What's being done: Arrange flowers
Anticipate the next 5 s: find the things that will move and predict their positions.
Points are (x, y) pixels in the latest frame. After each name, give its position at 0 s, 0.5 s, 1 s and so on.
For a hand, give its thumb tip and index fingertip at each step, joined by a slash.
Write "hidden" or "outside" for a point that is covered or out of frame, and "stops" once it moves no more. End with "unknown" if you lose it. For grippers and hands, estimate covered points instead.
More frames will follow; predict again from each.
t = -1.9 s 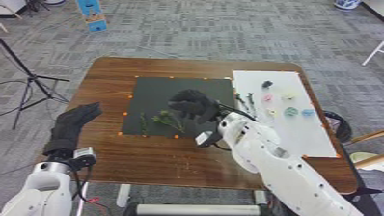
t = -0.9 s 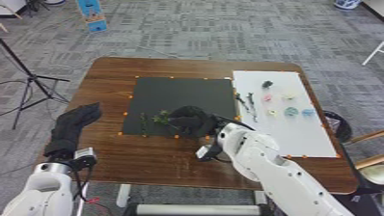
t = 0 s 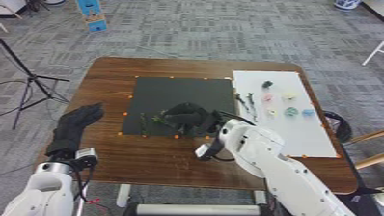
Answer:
thin dark green stem: (252, 106) (252, 106) (252, 106) (252, 106) hidden (252, 106) (252, 106) (252, 106) (252, 106) (249, 103) (246, 97)
left robot hand: (103, 113)/(102, 104) (103, 112)/(102, 103) (103, 112)/(102, 102) (104, 112)/(102, 103) (102, 112)/(99, 102) (102, 112)/(99, 102) (101, 112)/(99, 101) (94, 108)/(92, 98) (86, 102)/(84, 93) stops
right robot hand: (164, 119)/(163, 114) (178, 123)/(176, 115) (167, 128)/(167, 119) (164, 128)/(164, 119) (206, 104)/(210, 96) (239, 101)/(251, 94) (242, 115)/(252, 100) (242, 117)/(250, 102) (243, 117)/(250, 103) (246, 114)/(248, 101) (247, 98)/(251, 90)

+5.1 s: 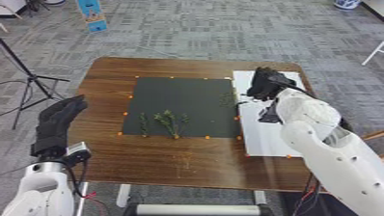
dark green leafy stem: (241, 103) (223, 112) (205, 121) (201, 122) (198, 119) stops
thin dark green stem: (246, 95) (228, 107) (211, 118) (206, 121) stops
left robot hand: (86, 105)/(84, 95) (87, 106)/(85, 97) (88, 108)/(85, 98) (89, 108)/(87, 98) (94, 108)/(91, 98) (96, 109)/(94, 99) (99, 110)/(96, 100) stops
right robot hand: (247, 94)/(252, 87) (229, 108)/(233, 100) (211, 122)/(214, 112) (206, 127)/(209, 117) (202, 128)/(205, 117) (201, 126)/(205, 116) (198, 125)/(207, 114) (196, 125)/(209, 113) (202, 116)/(215, 104) (220, 104)/(232, 93) (244, 111)/(253, 98)

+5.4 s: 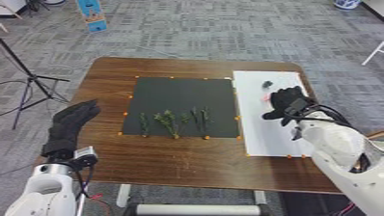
white flower: (272, 113) (272, 113) (272, 112) (243, 103) (215, 94) (185, 87) (157, 92) (147, 104) (142, 110) (135, 111) (129, 113)
left robot hand: (100, 109)/(97, 100) (101, 112)/(99, 103) (102, 112)/(100, 103) (96, 112)/(94, 103) (91, 112)/(88, 103) (87, 112)/(84, 103) (90, 112)/(87, 103) (93, 112)/(89, 103) (95, 113)/(92, 105) stops
right robot hand: (263, 117)/(271, 101) (263, 119)/(271, 104) (265, 116)/(272, 106) (239, 109)/(243, 97) (214, 101)/(215, 89) (187, 95)/(185, 83) (160, 99)/(157, 87) (149, 111)/(144, 98) (144, 116)/(138, 104) (138, 117)/(132, 106) (131, 118)/(125, 107)

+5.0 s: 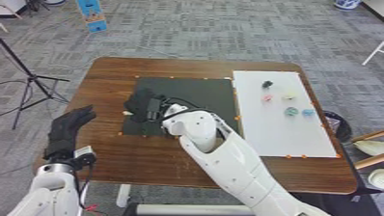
white flower: (129, 113) (130, 117) (131, 118) (133, 116) (130, 122) (128, 127) (128, 127) (128, 127) hidden (128, 127) (128, 127)
left robot hand: (95, 114)/(92, 106) (96, 114)/(93, 105) (102, 112)/(99, 104) (108, 107)/(104, 98) (103, 106)/(100, 97) (97, 107)/(94, 98) (88, 119)/(85, 111) (84, 127)/(82, 118) (93, 118)/(90, 109) (95, 118)/(93, 109) (98, 116)/(95, 107)
right robot hand: (131, 118)/(125, 107) (133, 122)/(128, 110) (133, 122)/(130, 111) (134, 121)/(131, 110) (130, 120)/(131, 107) (127, 118)/(132, 104) (127, 115)/(127, 101) (125, 118)/(117, 105) (119, 131)/(114, 120) (119, 130)/(117, 119) (116, 130)/(113, 111)

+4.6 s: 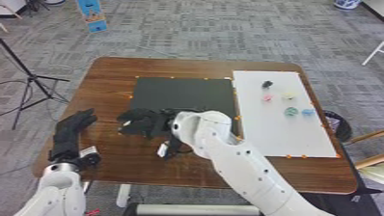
right robot hand: (119, 130)/(118, 119) (116, 130)/(112, 109) (121, 130)/(117, 109) (123, 129)/(120, 110) (118, 113)/(115, 94) (147, 87)/(148, 70) (230, 70)/(237, 55) (280, 95)/(288, 83) (280, 116)/(288, 103) (280, 120)/(289, 107) (284, 120)/(292, 107)

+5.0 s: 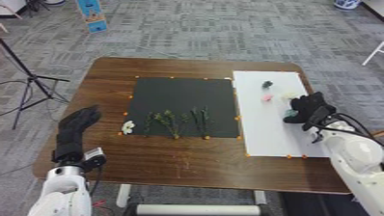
teal flower: (291, 113) (286, 108) (257, 86) (201, 80) (173, 78) (153, 88) (144, 99) (140, 94) (140, 88) (146, 105) (154, 100)
left robot hand: (100, 115)/(98, 106) (98, 116)/(95, 107) (93, 113)/(90, 104) (92, 109)/(90, 99) (99, 107)/(97, 97) (102, 106)/(99, 96) (102, 105)/(99, 95) (100, 104)/(97, 94) (102, 104)/(99, 94) (105, 103)/(102, 93) (105, 102)/(103, 93)
right robot hand: (284, 120)/(292, 107) (279, 109)/(286, 102) (252, 87)/(258, 80) (197, 80)/(201, 73) (169, 79)/(171, 71) (149, 88)/(150, 80) (140, 99)/(138, 90) (137, 92)/(136, 82) (137, 85)/(140, 76) (142, 103)/(139, 92) (150, 98)/(149, 87)

